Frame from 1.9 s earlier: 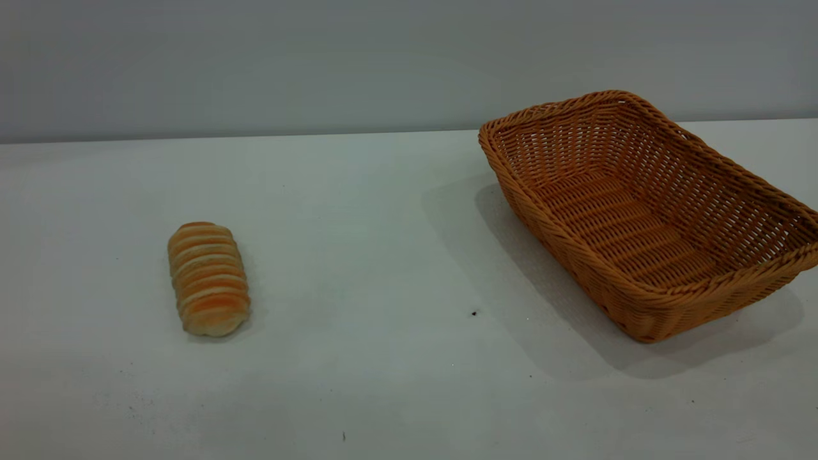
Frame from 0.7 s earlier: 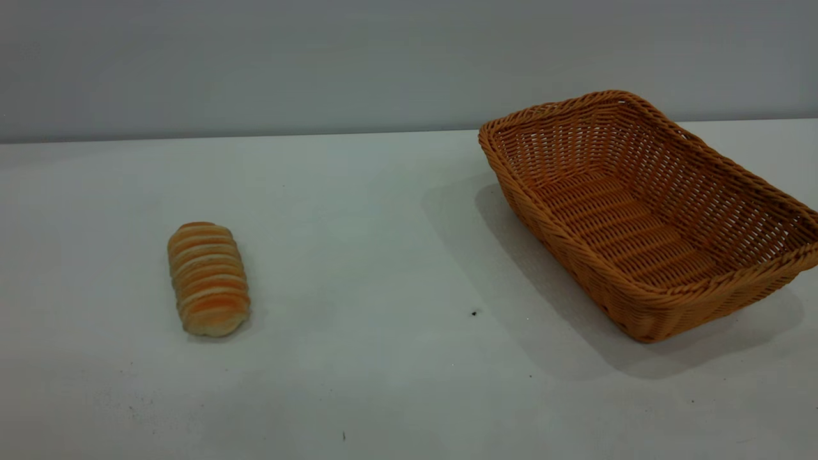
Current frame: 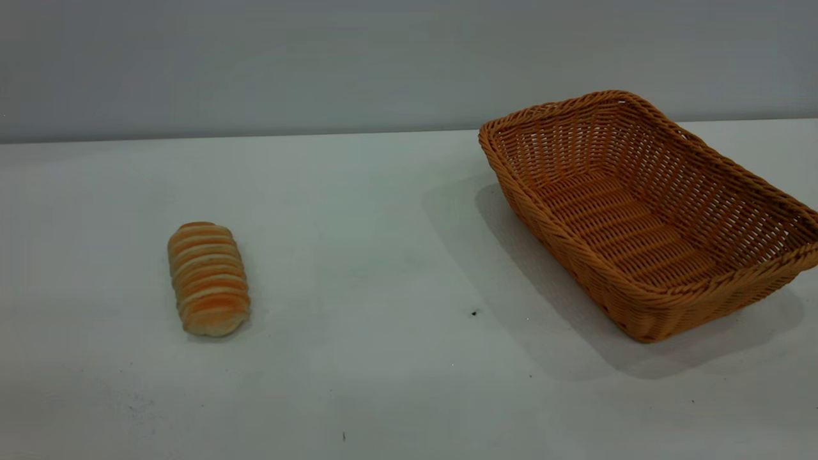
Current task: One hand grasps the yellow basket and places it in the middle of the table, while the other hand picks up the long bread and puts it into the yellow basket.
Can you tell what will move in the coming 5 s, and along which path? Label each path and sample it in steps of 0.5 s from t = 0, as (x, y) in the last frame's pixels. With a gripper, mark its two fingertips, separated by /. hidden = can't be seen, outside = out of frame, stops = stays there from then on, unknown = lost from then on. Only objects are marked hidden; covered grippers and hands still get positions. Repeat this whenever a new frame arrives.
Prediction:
woven wicker basket: (649, 215) (649, 215) (649, 215) (649, 215) (649, 215) (617, 214) (537, 237) (461, 256) (424, 271) stops
robot's left gripper: outside outside outside outside outside outside outside outside outside outside outside/(17, 185)
robot's right gripper: outside outside (780, 227)/outside (715, 242)/(779, 275) (704, 275)/(763, 306) (679, 290)/(724, 314) (695, 292)/(705, 296) (612, 282)/(622, 284) (577, 290)/(604, 293) (554, 241)/(614, 241) (583, 130)/(631, 128)

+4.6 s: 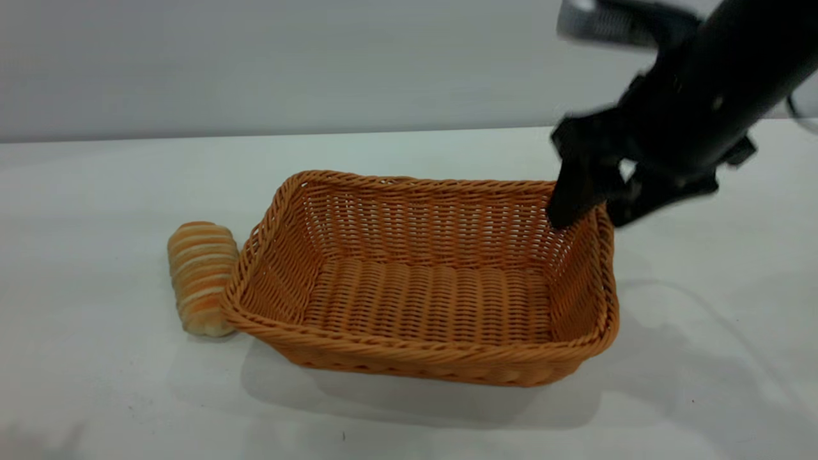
long ridged bread: (208, 279) (208, 279) (208, 279) (208, 278) (208, 276) (206, 261) (217, 183) (262, 146) (324, 200) (378, 248) (378, 248)
robot's left gripper: outside outside/(44, 198) (81, 223)/(141, 206) (141, 245)/(183, 233) (179, 272)/(217, 262) (200, 272)/(207, 270) (181, 151)/(185, 151) (314, 122)/(319, 122) (363, 197)/(380, 198) (310, 158)/(369, 176) outside
robot's right gripper: (557, 216)/(612, 216) (590, 107)/(639, 106) outside/(695, 3) outside outside outside outside outside outside outside outside

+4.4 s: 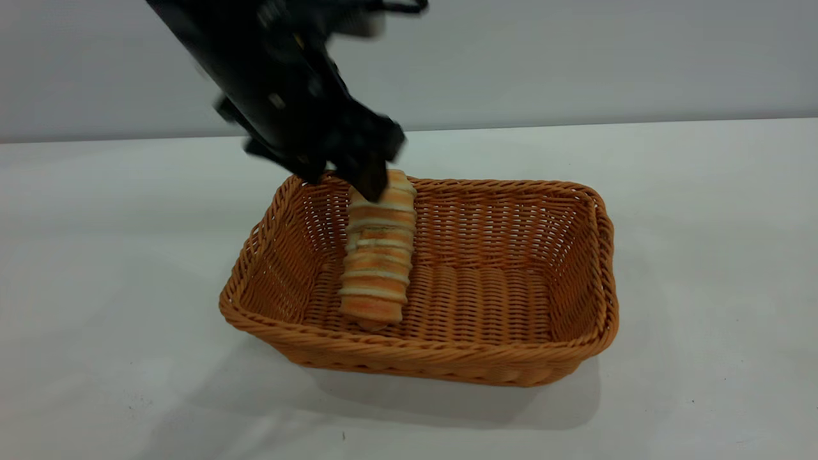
robot's left gripper: (322, 173)/(382, 189) outside outside outside outside outside outside outside outside stops

